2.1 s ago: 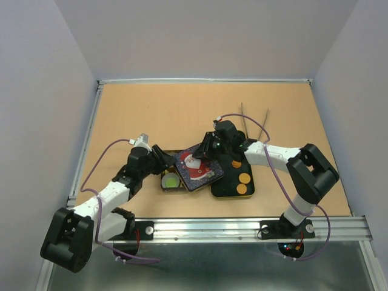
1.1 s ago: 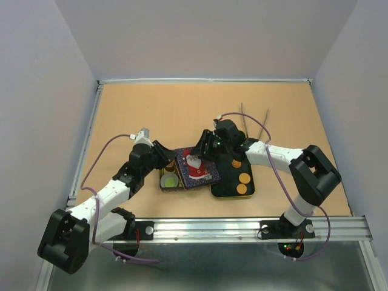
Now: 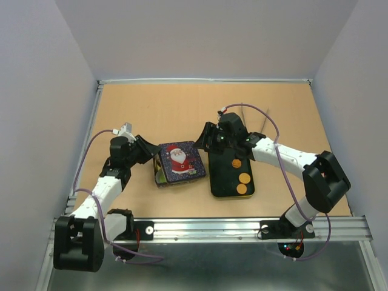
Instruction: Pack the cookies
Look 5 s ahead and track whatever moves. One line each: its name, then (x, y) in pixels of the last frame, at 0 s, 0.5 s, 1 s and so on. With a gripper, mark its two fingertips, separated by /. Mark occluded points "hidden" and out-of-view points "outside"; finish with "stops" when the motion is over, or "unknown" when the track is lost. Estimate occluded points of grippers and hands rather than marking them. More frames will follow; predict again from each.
Santa tin lid: (182, 162) (182, 162) (181, 161) (178, 160) (176, 160) (175, 160) (174, 161) (174, 161) (172, 158) stops
robot's left gripper: (157, 149)/(159, 148) (155, 152)/(157, 151) (154, 154)/(155, 154) (148, 152)/(149, 151) (146, 161)/(147, 160) (150, 164)/(151, 164) (151, 164)/(152, 163) (151, 164)/(152, 163) (150, 164)/(151, 164) (143, 147)/(143, 147) (151, 147)/(151, 147)
robot's right gripper: (193, 147)/(203, 150) (192, 156)/(202, 159) (194, 158)/(199, 159) (194, 158)/(198, 159) (192, 154)/(195, 155) (191, 156)/(194, 157) (192, 160)/(195, 162) (191, 159)/(194, 160) (188, 153)/(191, 155) stops

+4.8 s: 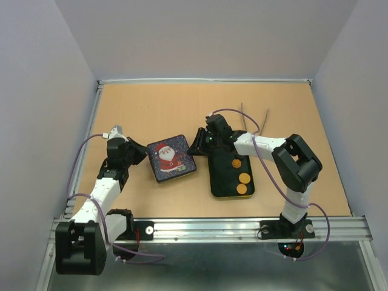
Santa tin lid: (172, 158) (172, 158) (172, 158) (171, 157) (170, 154) (169, 152) stops
robot's left gripper: (148, 149)/(148, 148) (153, 146)/(153, 145) (153, 145)/(153, 145) (152, 145)/(153, 145) (152, 145)/(153, 144) (152, 145)/(152, 144) (147, 133)/(148, 133) (151, 136)/(151, 136) (147, 135)/(148, 134) (141, 123)/(144, 120) (110, 120)/(126, 108)
robot's right gripper: (187, 153)/(191, 154) (188, 152)/(193, 154) (196, 146)/(202, 147) (192, 185)/(192, 185) (180, 177)/(180, 177) (174, 171)/(174, 171) (174, 170)/(174, 170) (174, 169)/(174, 169) (175, 169)/(175, 169) (174, 157)/(179, 157) (190, 129)/(209, 126)

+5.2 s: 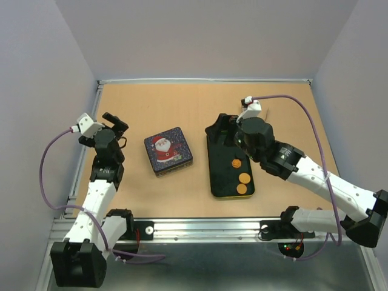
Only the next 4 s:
robot's left gripper: (99, 131)/(115, 117) (97, 144)/(113, 131) (113, 143)/(132, 137) (117, 137)/(136, 133) stops
robot's right gripper: (208, 127)/(227, 127) (217, 133)/(238, 132) (215, 137)/(235, 132) (227, 125)/(244, 126) (262, 119)/(275, 127) (272, 128)/(289, 135) (272, 133)/(289, 138) (267, 138)/(285, 141) (267, 137)/(285, 139)

